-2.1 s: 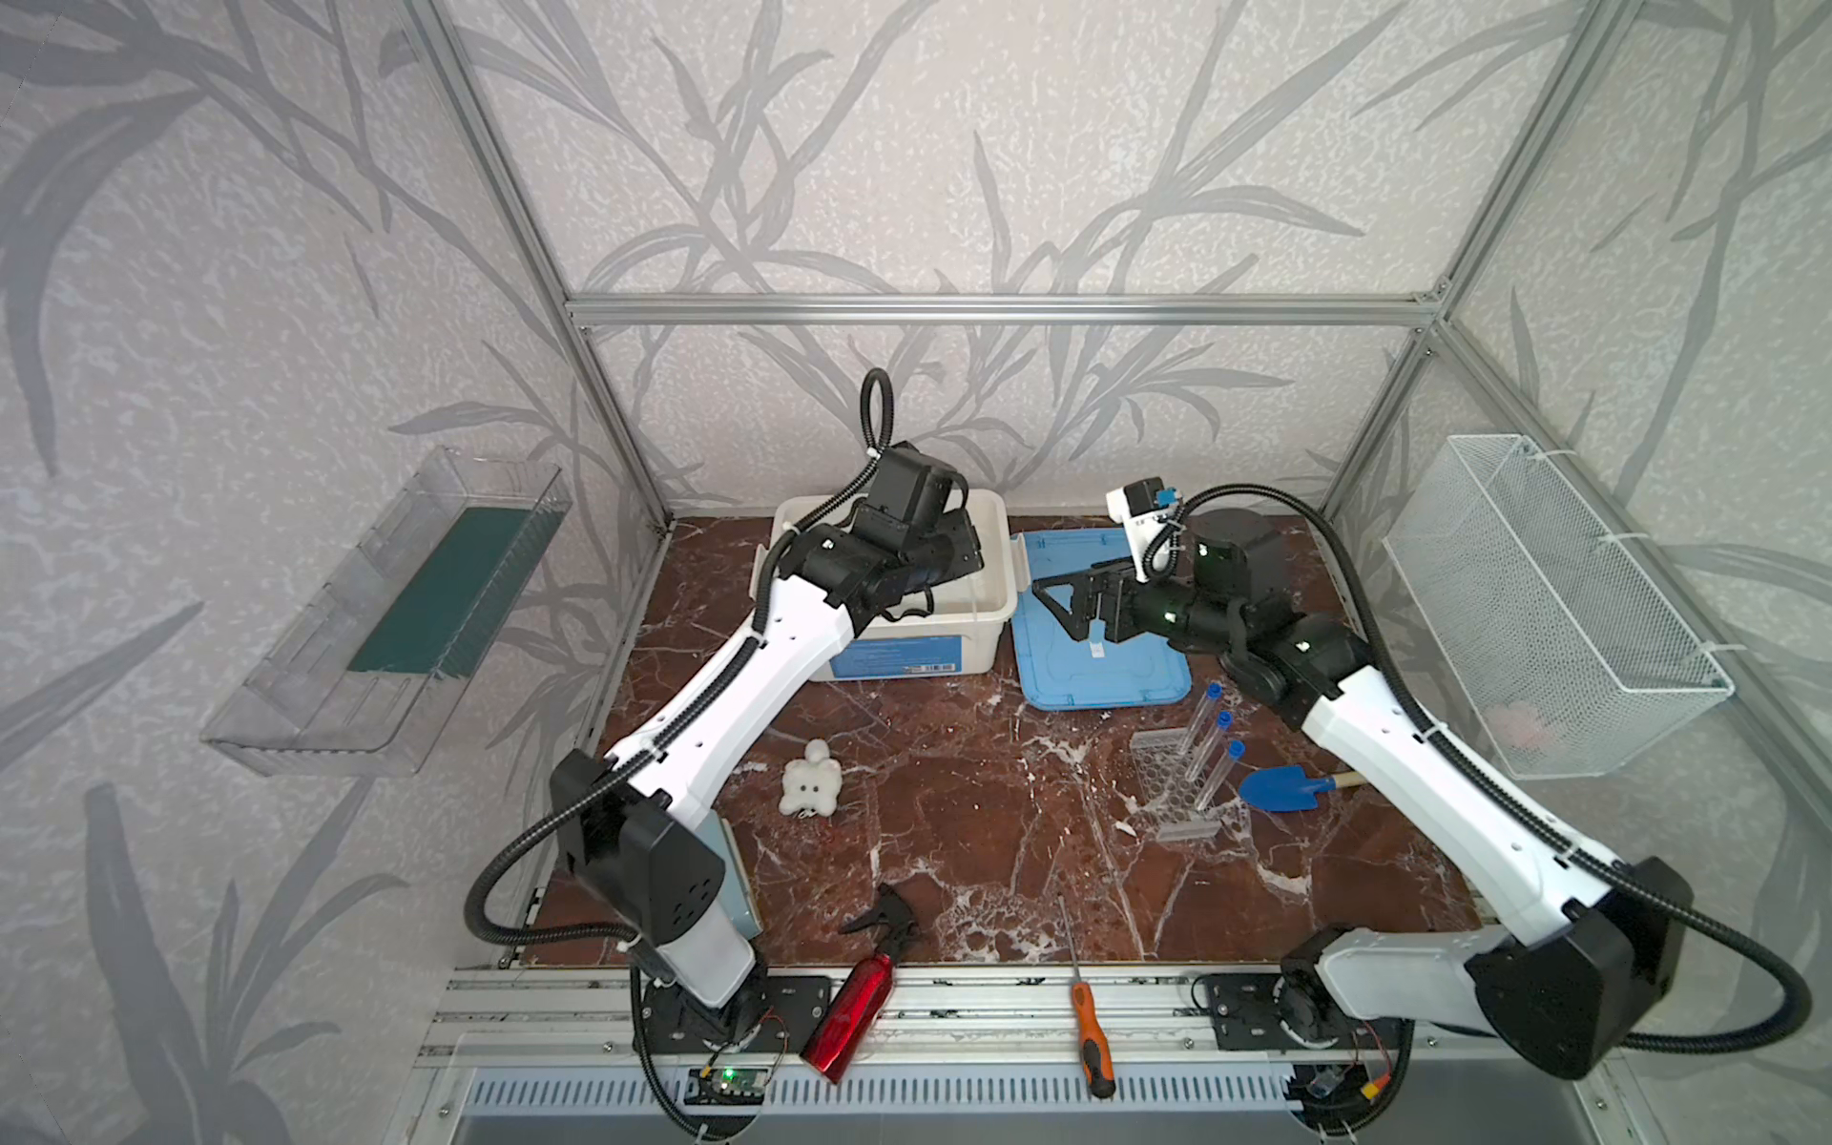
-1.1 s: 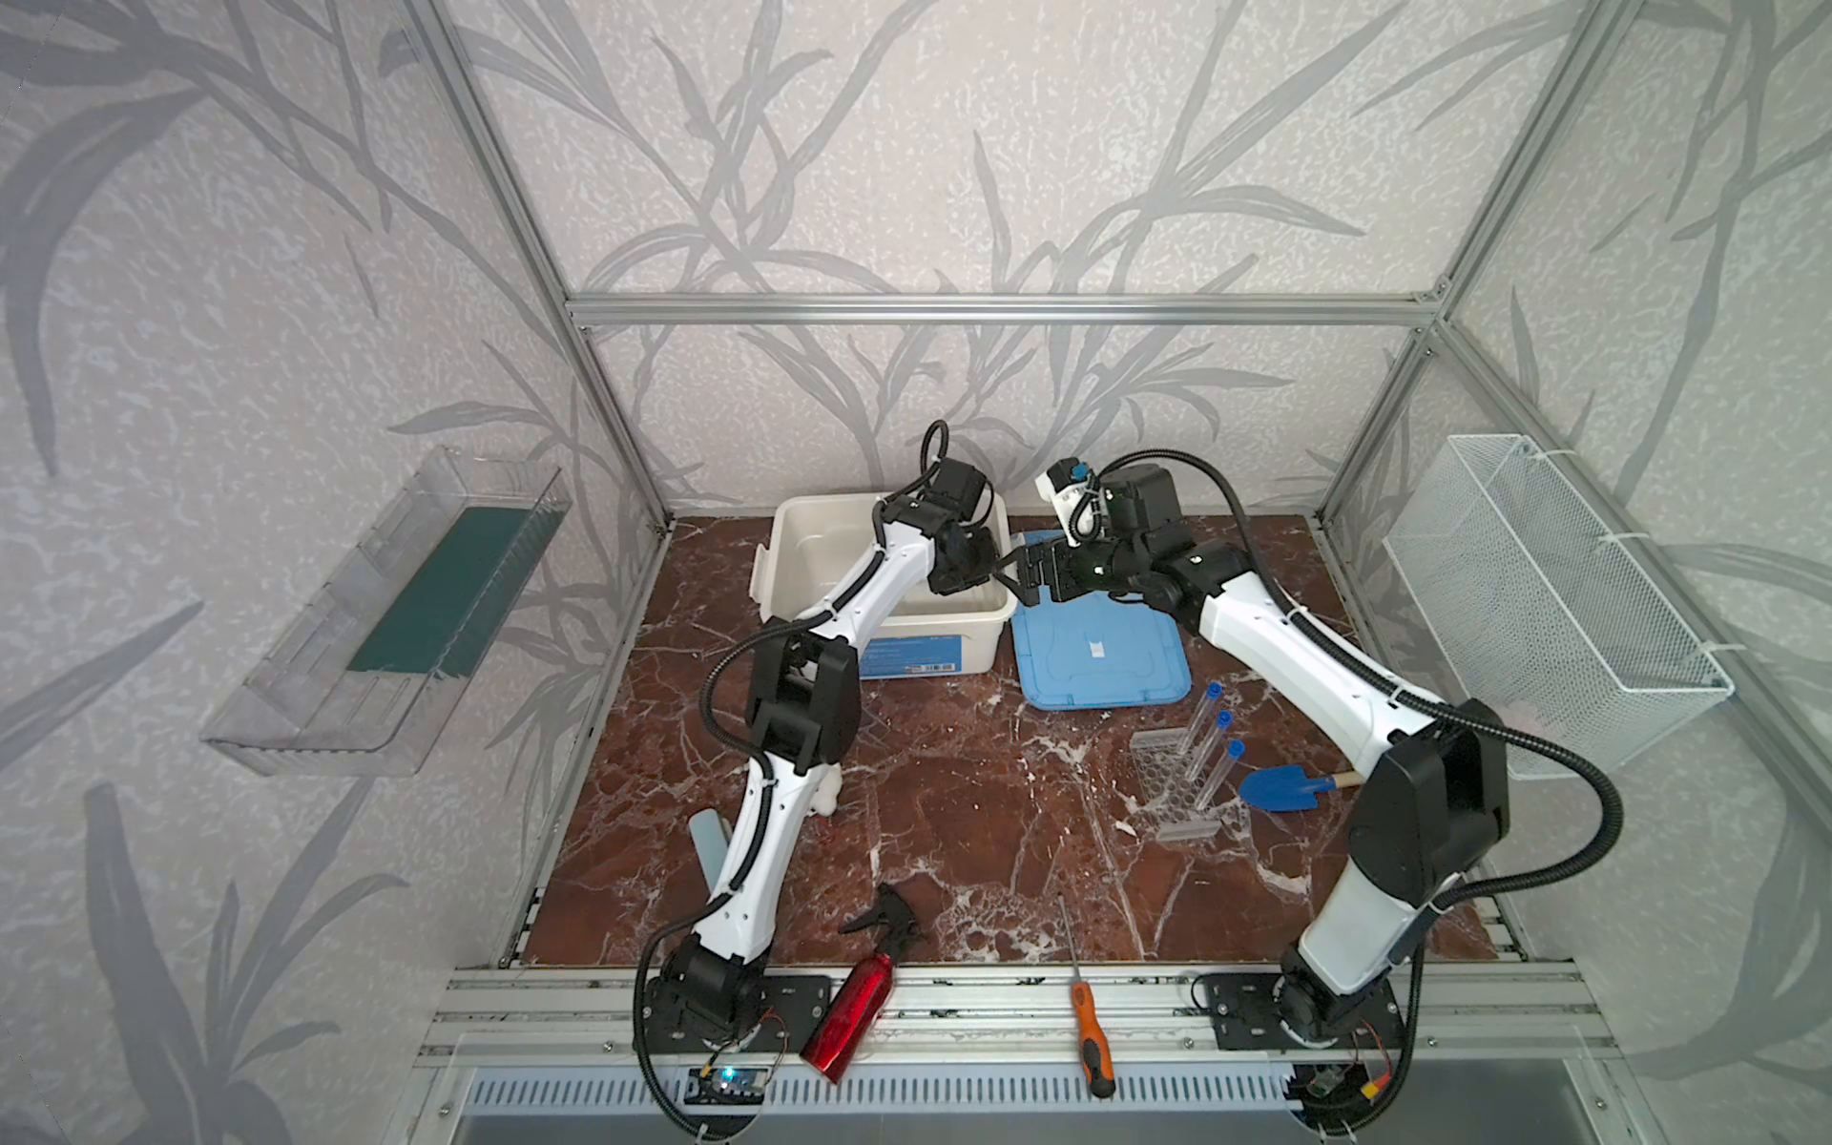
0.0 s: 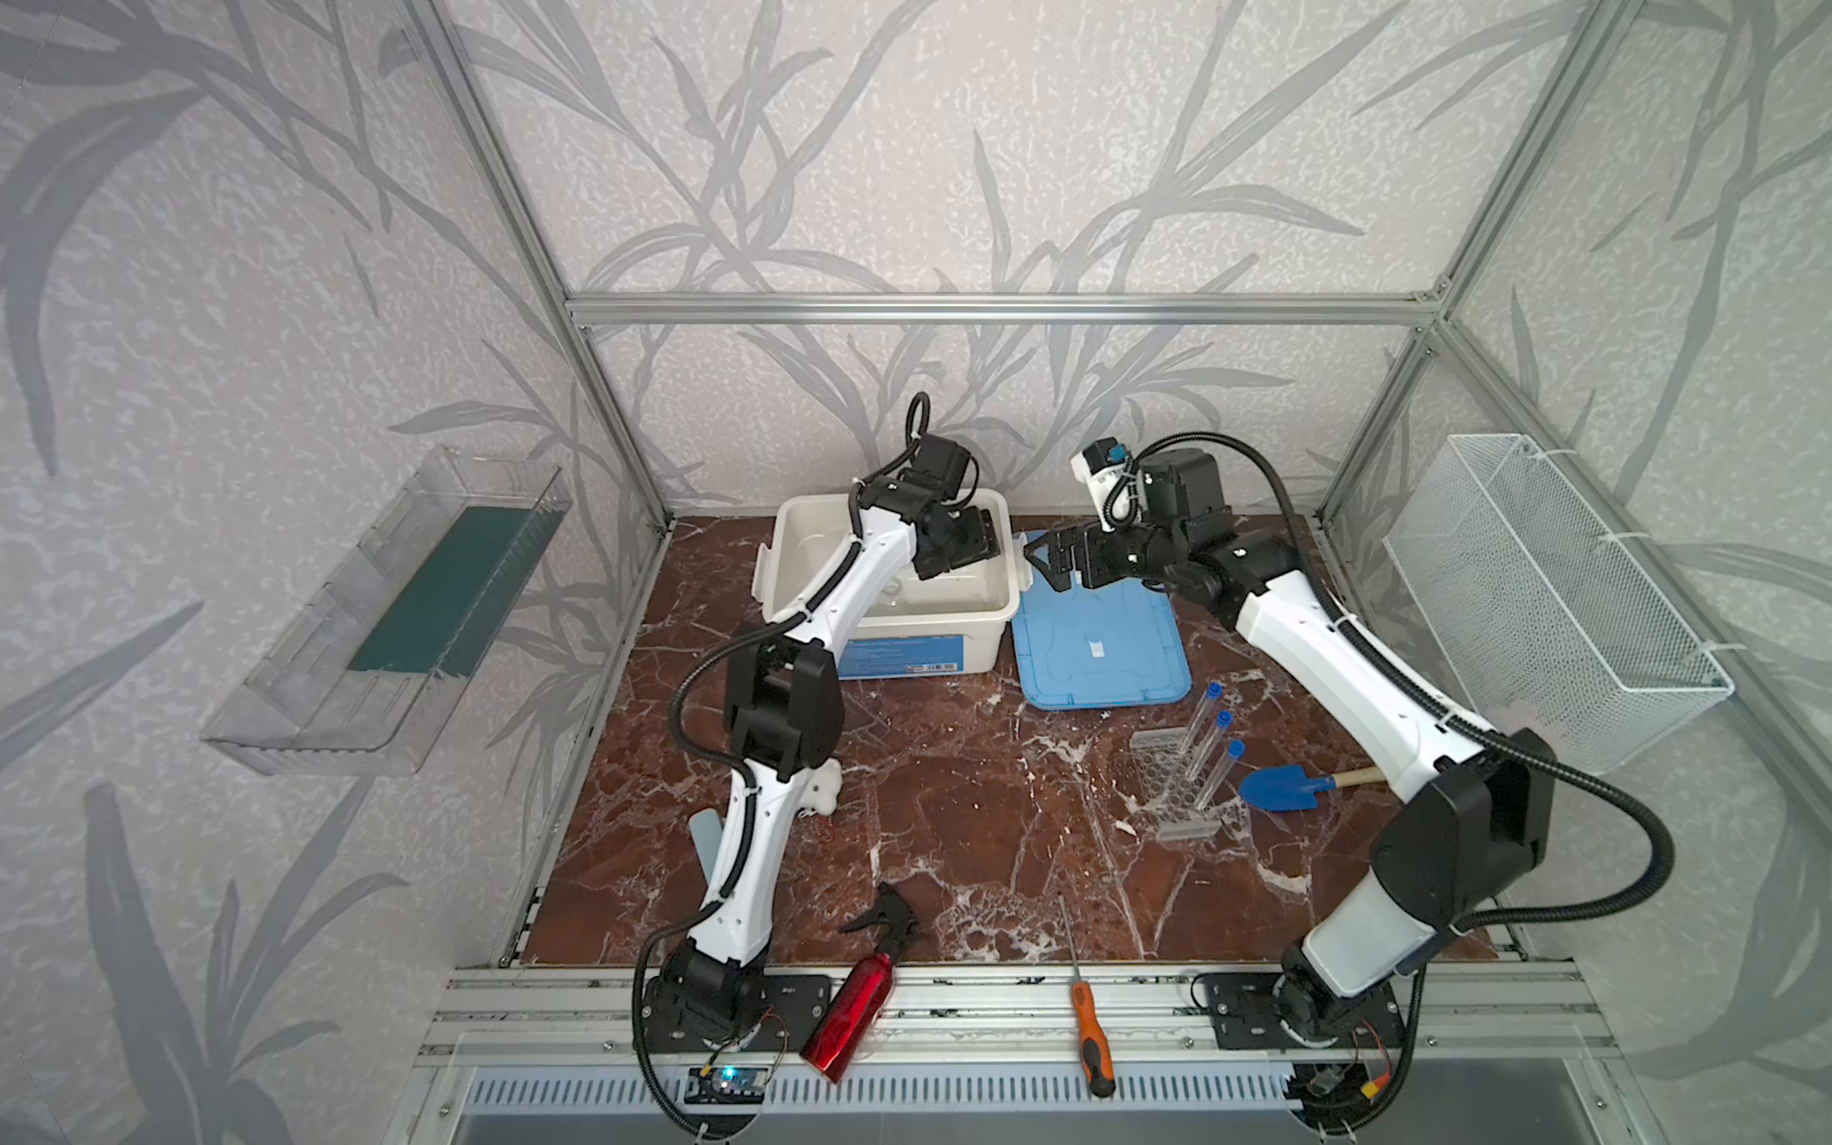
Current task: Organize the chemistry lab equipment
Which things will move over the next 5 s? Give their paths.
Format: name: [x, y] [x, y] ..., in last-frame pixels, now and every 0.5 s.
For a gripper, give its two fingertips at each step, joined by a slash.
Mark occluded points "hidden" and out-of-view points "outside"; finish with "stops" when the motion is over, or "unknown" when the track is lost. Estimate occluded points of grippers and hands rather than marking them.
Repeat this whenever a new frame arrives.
blue plastic lid: [1096, 618] [1096, 618] [1096, 618] [1096, 618] [1096, 618] [1096, 618] [1110, 599] [1131, 570] [1163, 525] [1163, 498] [1146, 484]
robot's left gripper: [954, 560]/[998, 545] [929, 533]/[991, 509] [981, 637]/[1040, 623] [1016, 672]/[1074, 660] [1022, 677]/[1079, 665] [1025, 676]/[1081, 664] [1014, 676]/[1073, 667] [1013, 666]/[1074, 664] [1015, 630]/[1074, 636] [998, 540]/[1052, 556] [1028, 528]/[1059, 544]
robot's right gripper: [1028, 549]/[1083, 531] [1082, 538]/[1140, 526] [1138, 573]/[1194, 573] [1159, 620]/[1182, 621] [1163, 625]/[1173, 625] [1169, 627]/[1170, 627] [1186, 615]/[1186, 615] [1213, 578]/[1214, 578] [1255, 542]/[1256, 542] [1283, 503]/[1283, 503] [1250, 534]/[1250, 534]

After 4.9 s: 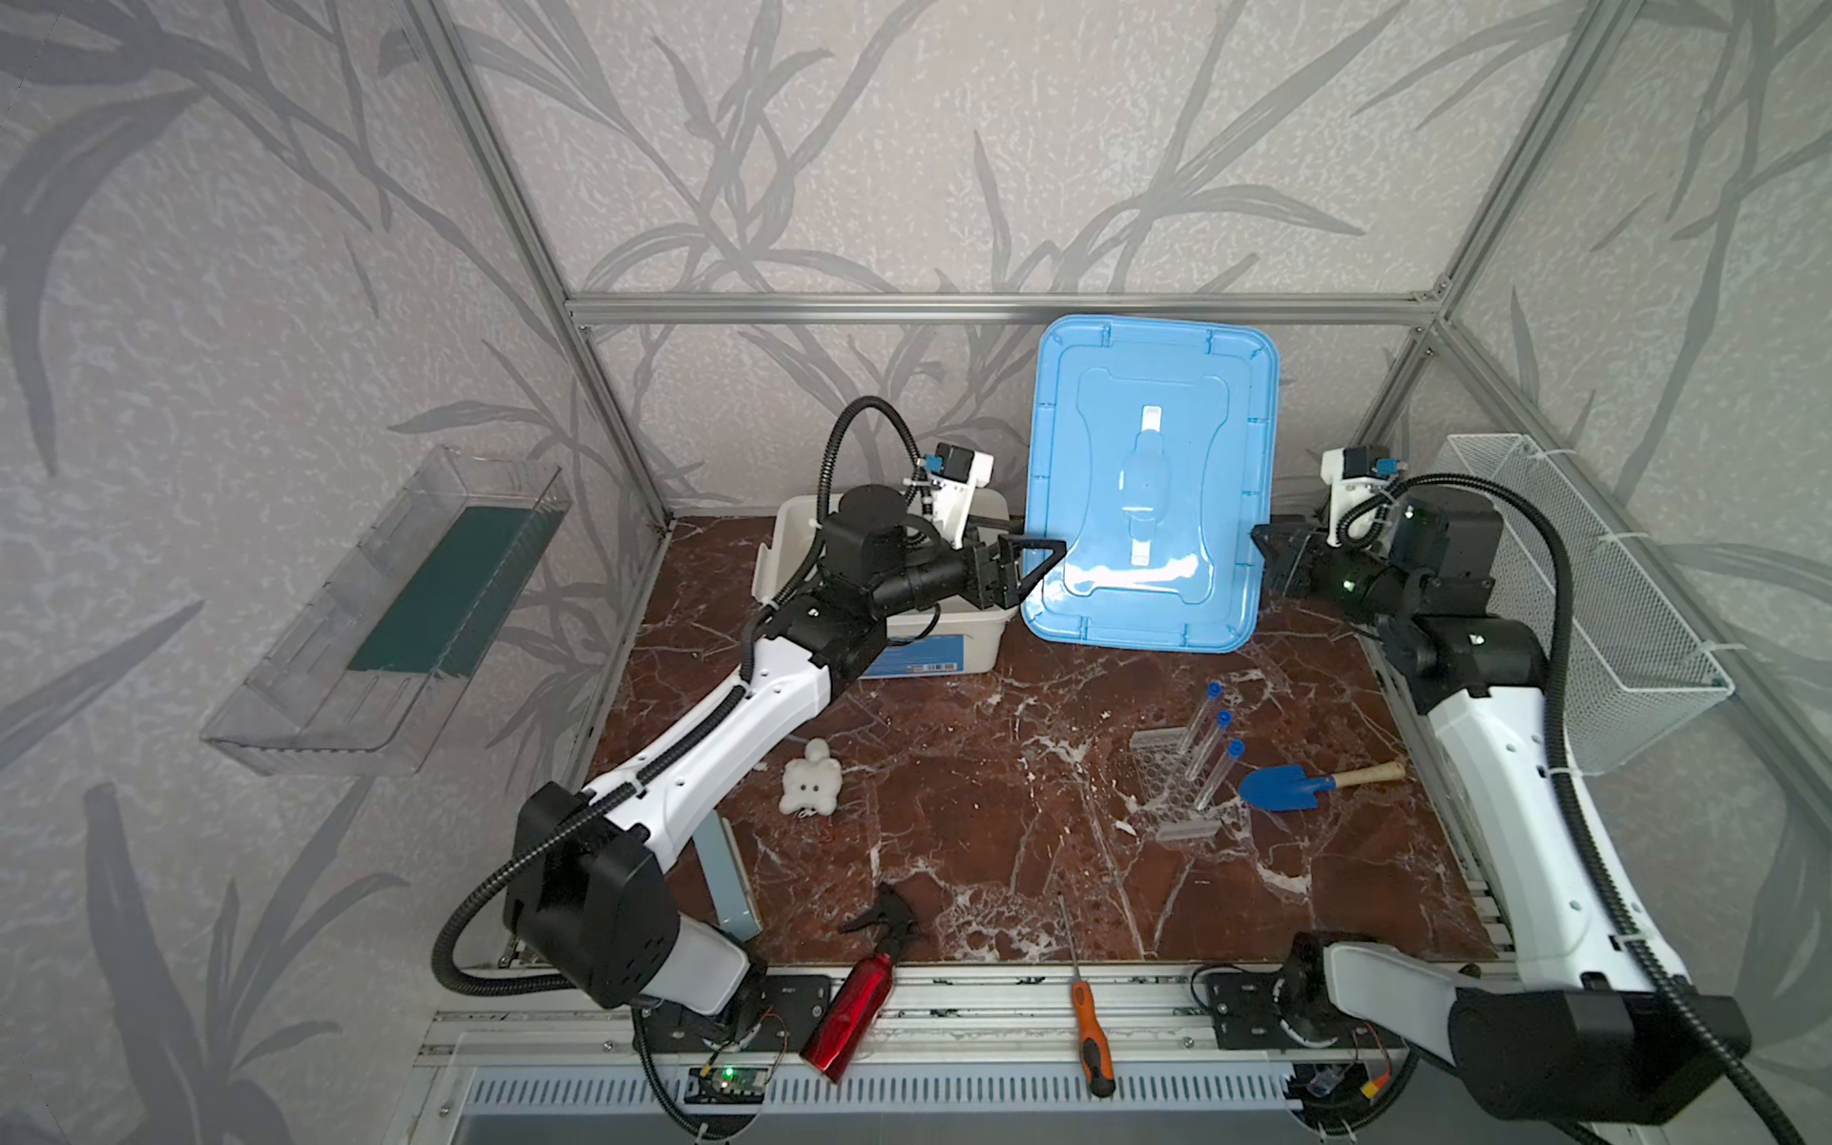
blue plastic lid: [1151, 484] [1118, 490] [1036, 502] [946, 491] [914, 527] [920, 563] [920, 581] [910, 581] [890, 578] stops
robot's left gripper: [1021, 529]/[1059, 547] [1039, 533]/[1050, 537] [966, 545]/[974, 547] [868, 506]/[876, 512] [883, 560]/[888, 567] [898, 588]/[906, 601] [905, 611]/[924, 635] [895, 629]/[922, 655] [862, 636]/[899, 659] [850, 627]/[901, 650] [822, 652]/[883, 670]
robot's right gripper: [1254, 529]/[1254, 529] [1215, 536]/[1215, 536] [1142, 527]/[1189, 535] [1082, 441]/[1124, 454] [1061, 447]/[1096, 466] [1008, 504]/[1044, 524] [1006, 551]/[1035, 570] [1004, 579]/[1035, 597] [991, 605]/[1026, 616] [996, 589]/[1034, 596] [998, 581]/[1038, 584]

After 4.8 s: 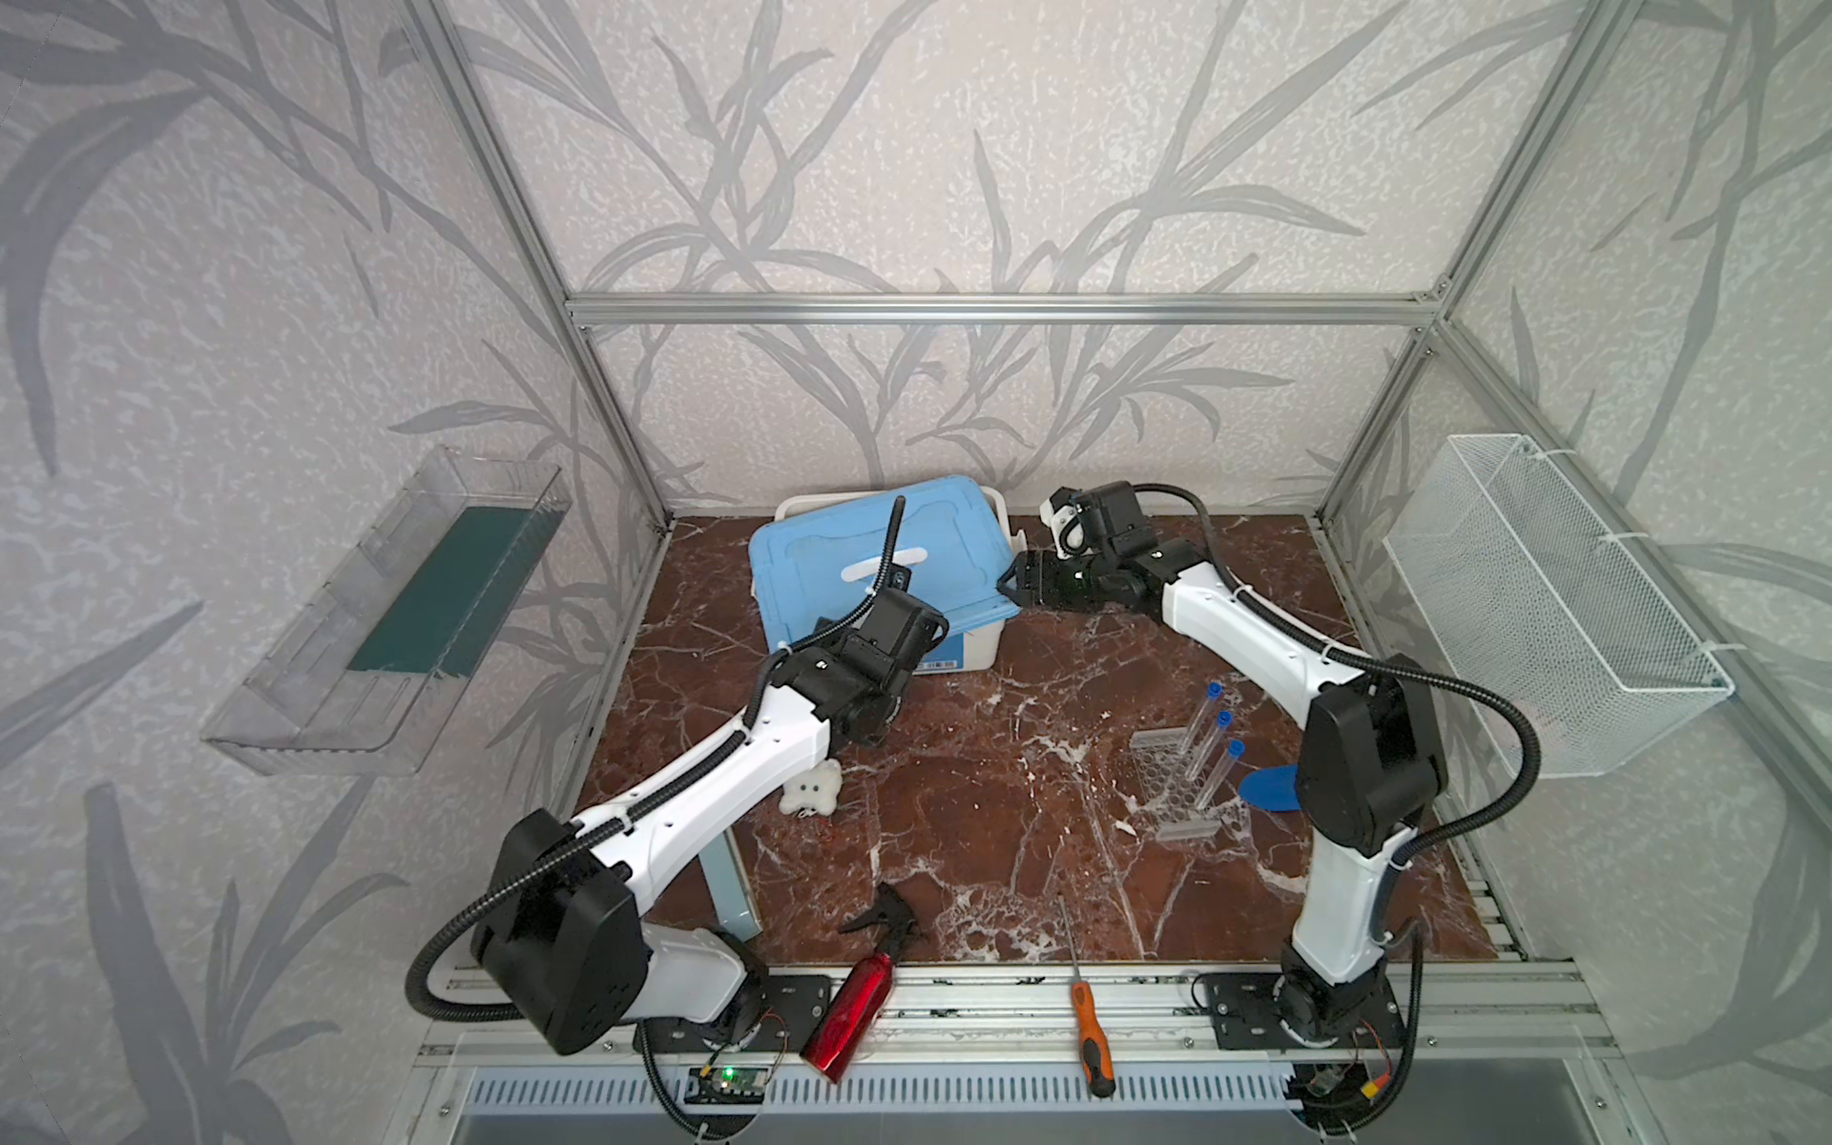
blue plastic lid: [884, 570] [885, 569] [890, 552] [893, 550] [897, 552] [900, 552] [901, 552] [911, 555] [926, 558] [939, 561] [948, 563]
white storage bin: [890, 584] [890, 584] [890, 584] [893, 581] [897, 583] [900, 584] [904, 584] [913, 586] [927, 589] [939, 593] [948, 594]
robot's left gripper: [832, 637]/[886, 654] [789, 654]/[851, 669] [763, 621]/[825, 629] [762, 591]/[827, 583] [752, 580]/[810, 565] [746, 592]/[798, 559] [777, 572]/[816, 551] [791, 563]/[827, 557] [810, 560]/[843, 556] stops

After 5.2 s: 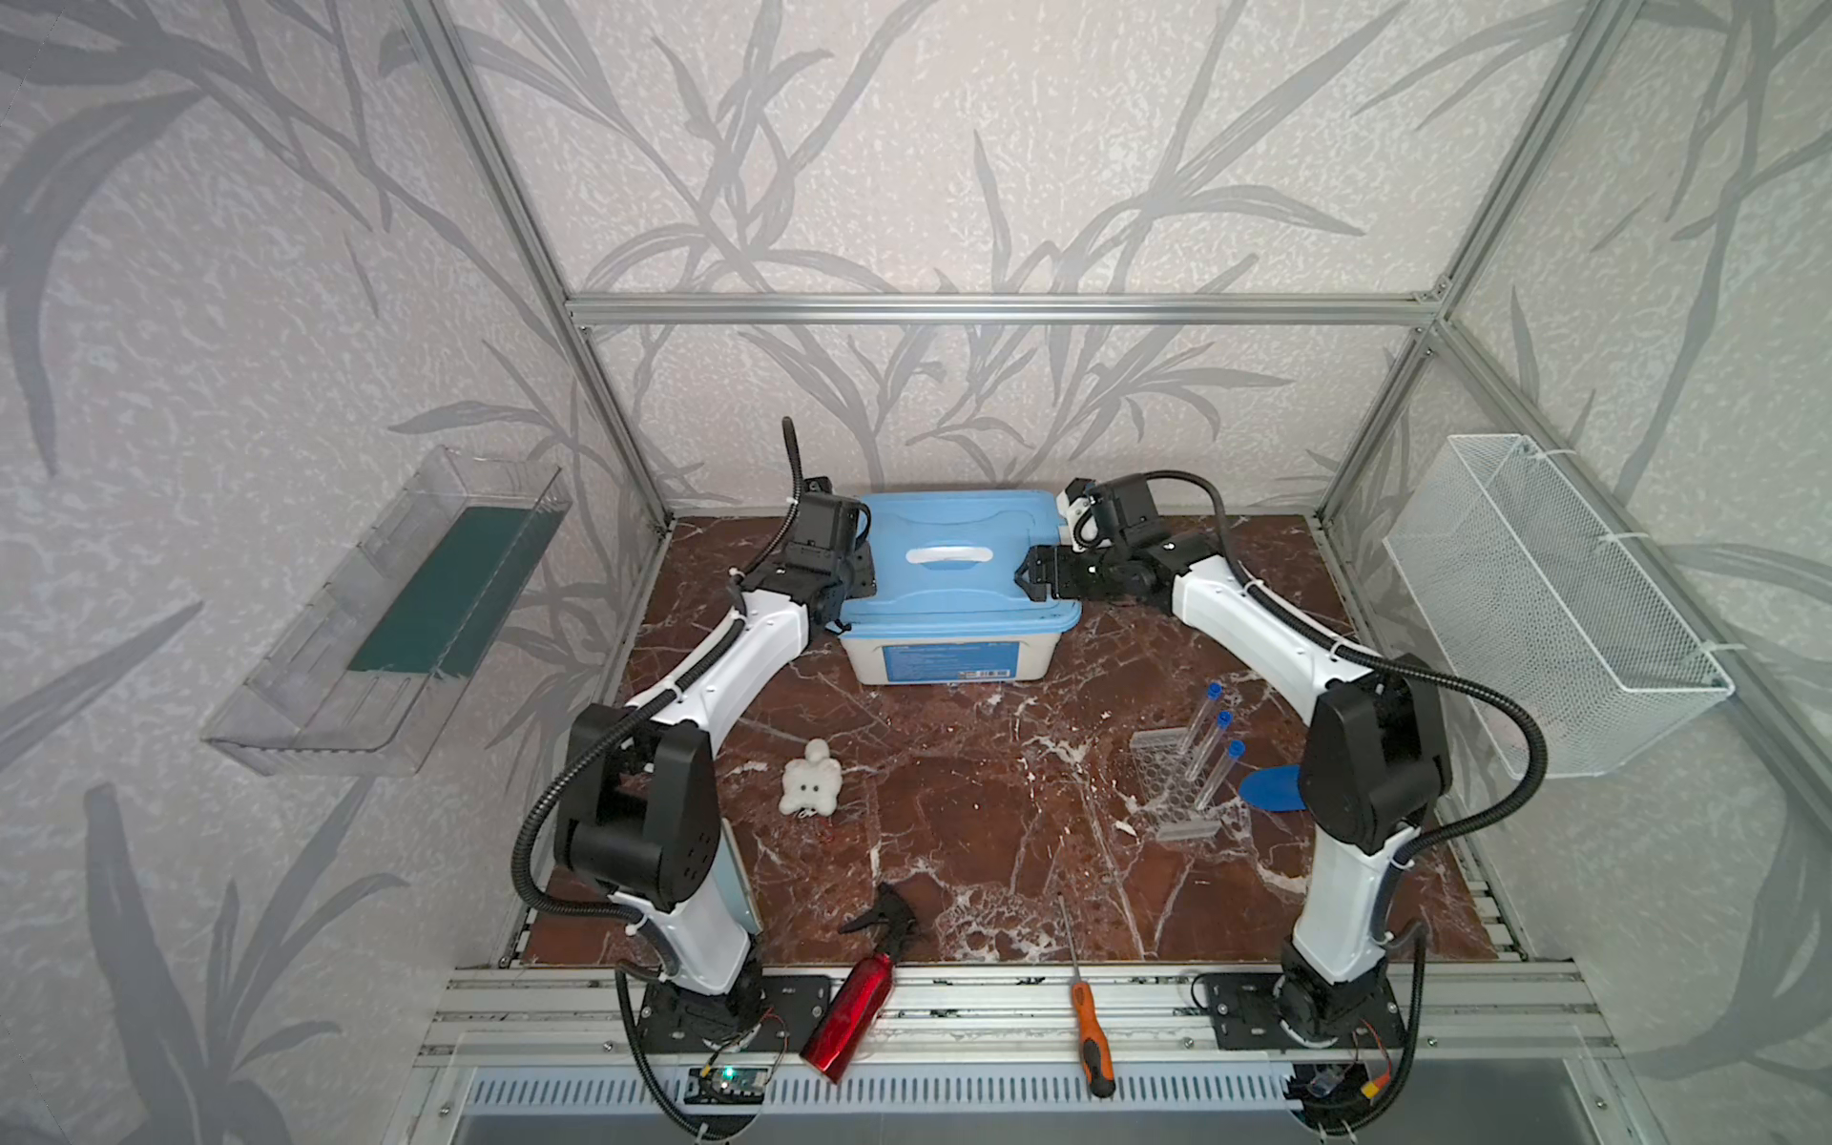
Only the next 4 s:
robot's left gripper: [832, 566]/[866, 561] [840, 556]/[875, 550] [837, 541]/[888, 530] [755, 609]/[822, 589] [690, 659]/[761, 632] [685, 686]/[752, 665] [713, 667]/[778, 653] [730, 665]/[796, 658] [740, 665]/[806, 662]
robot's right gripper: [1011, 578]/[1062, 577] [1019, 568]/[1073, 568] [1040, 566]/[1100, 563] [1175, 582]/[1245, 586] [1244, 645]/[1312, 666] [1229, 672]/[1296, 688] [1213, 666]/[1279, 676] [1191, 664]/[1257, 662] [1186, 673]/[1252, 670]

